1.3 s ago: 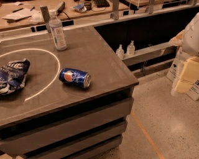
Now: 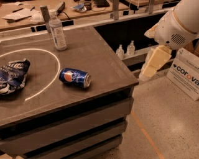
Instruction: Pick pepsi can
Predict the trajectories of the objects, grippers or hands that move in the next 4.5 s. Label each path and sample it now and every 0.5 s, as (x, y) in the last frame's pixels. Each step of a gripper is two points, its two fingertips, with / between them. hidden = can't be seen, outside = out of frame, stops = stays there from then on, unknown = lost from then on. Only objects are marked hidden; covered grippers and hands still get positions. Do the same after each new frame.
blue Pepsi can: (75, 78) (75, 78) (75, 78) (75, 78) (75, 78) (75, 78) (75, 77) (76, 75) (78, 69) (81, 59)
robot gripper with yellow fingers: (143, 79)/(146, 34) (121, 75)/(125, 34) (103, 77)/(107, 38) (91, 81)/(96, 44) (86, 87)/(92, 50) (81, 93)/(87, 57) (80, 92)/(86, 62) (81, 87)/(86, 66) (83, 79)/(88, 61) (87, 68)/(91, 50)

